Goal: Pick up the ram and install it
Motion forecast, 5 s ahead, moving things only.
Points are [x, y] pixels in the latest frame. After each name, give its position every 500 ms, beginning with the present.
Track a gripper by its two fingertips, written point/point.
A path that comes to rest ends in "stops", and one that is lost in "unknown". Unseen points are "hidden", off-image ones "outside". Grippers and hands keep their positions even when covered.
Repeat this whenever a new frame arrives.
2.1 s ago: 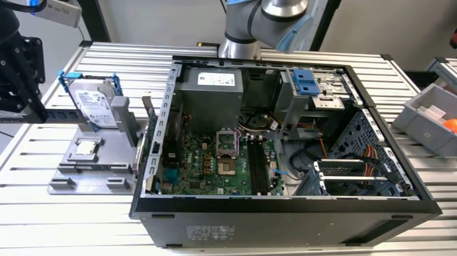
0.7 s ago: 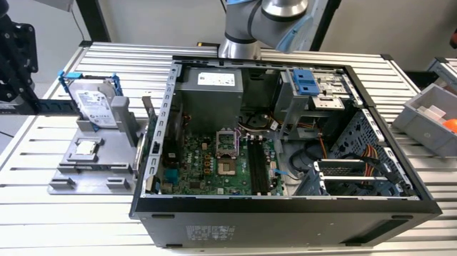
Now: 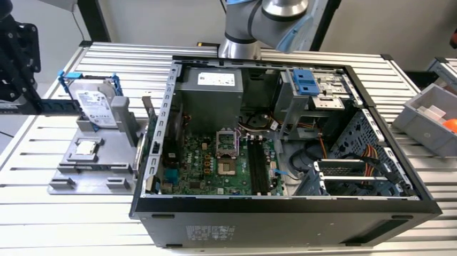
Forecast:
RAM stick: [26, 107] [29, 107] [33, 107] [36, 107] [40, 107] [43, 107] [47, 107] [55, 107] [63, 107] [71, 107] [79, 107]
gripper: [34, 111]/[34, 111] [37, 111]/[37, 111] [39, 111]/[39, 111] [42, 111]/[42, 111] [45, 111]/[45, 111] [49, 111]/[49, 111] [53, 111]/[53, 111] [61, 111]/[61, 111] [69, 111]/[69, 111] [78, 111]/[78, 111] [87, 111]/[87, 111]

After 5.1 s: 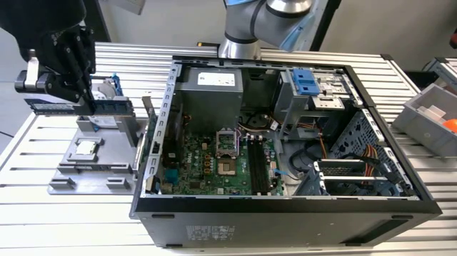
RAM stick: [81, 107] [86, 107] [92, 107] [98, 107] [102, 107] [107, 108] [112, 108] [116, 108] [121, 108] [126, 108] [131, 108]
gripper: [88, 111]/[88, 111] [94, 111]/[94, 111] [100, 111]/[100, 111] [106, 111]/[106, 111] [110, 112]/[110, 112] [114, 112]/[114, 112] [119, 112]/[119, 112] [123, 112]/[123, 112] [128, 112]/[128, 112] [133, 112]/[133, 112] [139, 112]/[139, 112]

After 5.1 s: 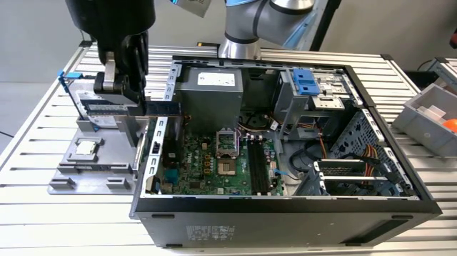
RAM stick: [132, 108] [137, 108] [143, 108] [148, 108] [153, 108] [157, 109] [162, 109] [166, 109] [171, 109] [176, 109] [179, 109]
gripper: [140, 112]/[140, 112] [145, 112]/[145, 112] [150, 112]/[150, 112] [155, 112]/[155, 112] [159, 112]/[159, 112] [164, 112]/[164, 112] [168, 112]/[168, 112] [173, 112]/[173, 112] [177, 112]/[177, 112] [182, 112]/[182, 112] [186, 112]/[186, 112]

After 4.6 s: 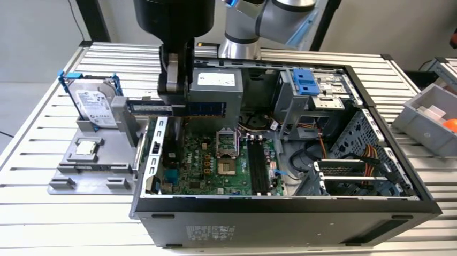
RAM stick: [177, 109] [180, 109] [182, 109] [184, 109] [185, 109] [187, 109] [189, 109] [198, 109] [207, 108] [215, 107] [218, 106]
gripper: [182, 112]/[182, 112] [186, 112]/[186, 112] [188, 112]/[188, 112] [189, 112]/[189, 112] [189, 112]/[189, 112] [190, 113]/[190, 113] [194, 113]/[194, 113] [204, 113]/[204, 113] [213, 112]/[213, 112] [220, 111]/[220, 111] [224, 111]/[224, 111]

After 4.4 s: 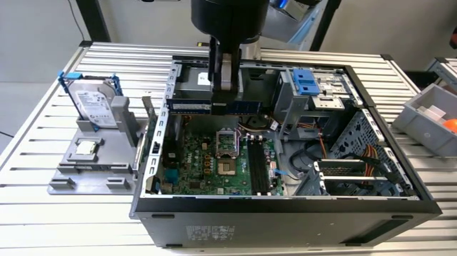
RAM stick: [214, 107] [217, 107] [220, 106] [223, 105] [226, 104] [229, 103] [231, 102] [232, 102] [233, 102] [234, 102] [237, 102]
gripper: [219, 111]/[219, 111] [224, 111]/[224, 111] [224, 111]/[224, 111] [227, 109]/[227, 109] [229, 108]/[229, 108] [232, 107]/[232, 107] [235, 105]/[235, 105] [236, 105]/[236, 105] stops

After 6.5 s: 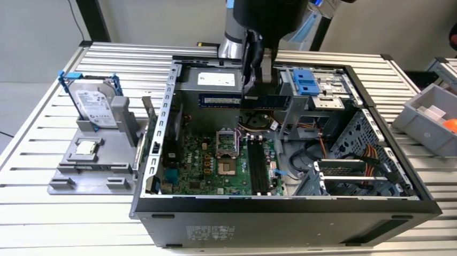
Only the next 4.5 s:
RAM stick: [244, 102] [250, 101] [256, 101] [262, 101] [267, 100] [269, 98] [270, 97] stops
gripper: [247, 105]/[247, 105] [253, 105]/[253, 105] [261, 104]/[261, 104] [267, 104]/[267, 104] [271, 104]/[271, 104] [272, 103]/[272, 103] [272, 102]/[272, 102] stops

